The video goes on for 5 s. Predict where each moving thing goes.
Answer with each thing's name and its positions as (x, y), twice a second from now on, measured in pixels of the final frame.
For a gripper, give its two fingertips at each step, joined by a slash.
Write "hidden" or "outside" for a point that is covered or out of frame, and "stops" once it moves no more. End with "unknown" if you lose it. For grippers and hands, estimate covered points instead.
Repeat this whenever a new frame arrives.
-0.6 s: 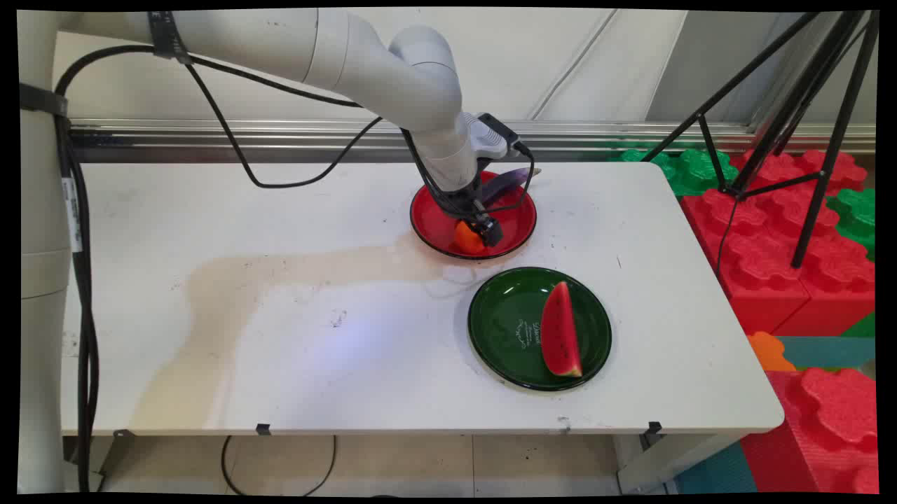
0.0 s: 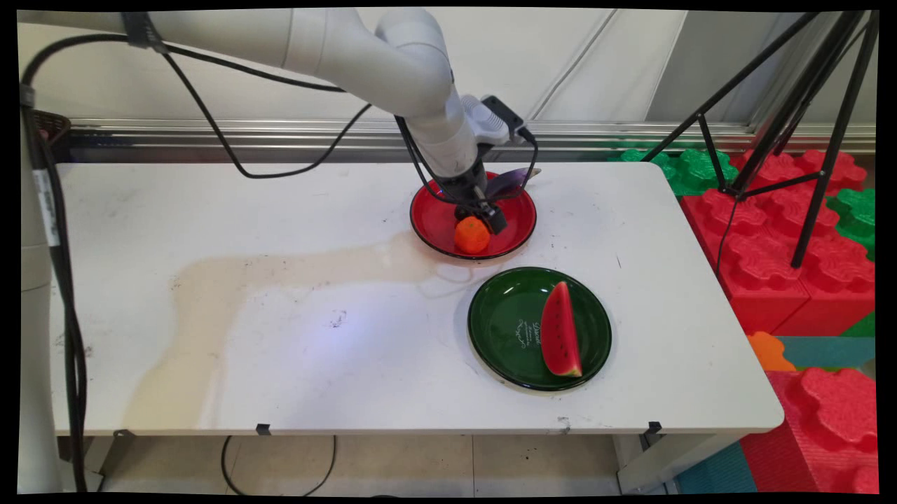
purple eggplant: (495, 192) (495, 192) (495, 192) (495, 192) (495, 192) (495, 192) (492, 190) (488, 176) (484, 143) (484, 144) (488, 173)
black robot gripper: (499, 230)/(462, 213) (499, 203)/(466, 184) (499, 179)/(469, 158) (501, 180)/(472, 160) (502, 183)/(475, 163) (501, 200)/(477, 181) (495, 195)/(484, 183) (493, 180)/(481, 169) (492, 147)/(478, 136) (493, 148)/(478, 137) (498, 178)/(482, 165)

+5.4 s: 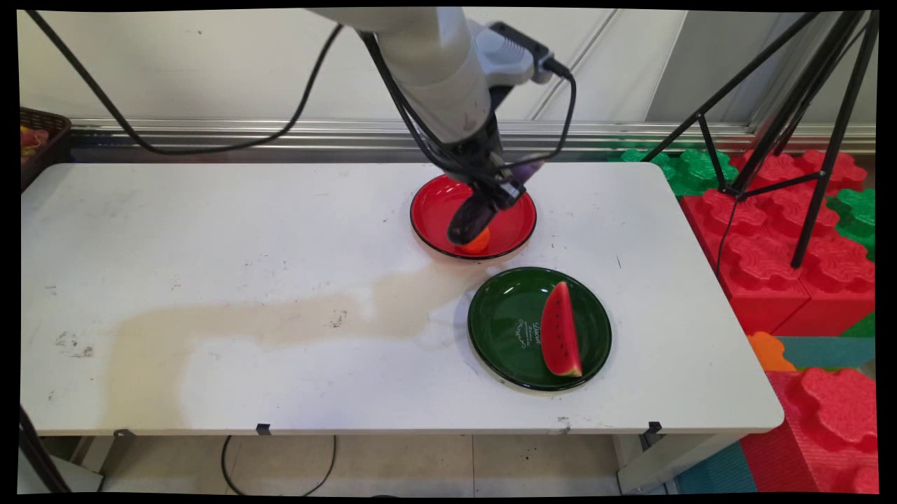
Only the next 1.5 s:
purple eggplant: (495, 203) (500, 237) (505, 272) (509, 300)
black robot gripper: (506, 207)/(489, 195) (512, 241)/(494, 229) (518, 275)/(499, 263) (523, 302)/(503, 290)

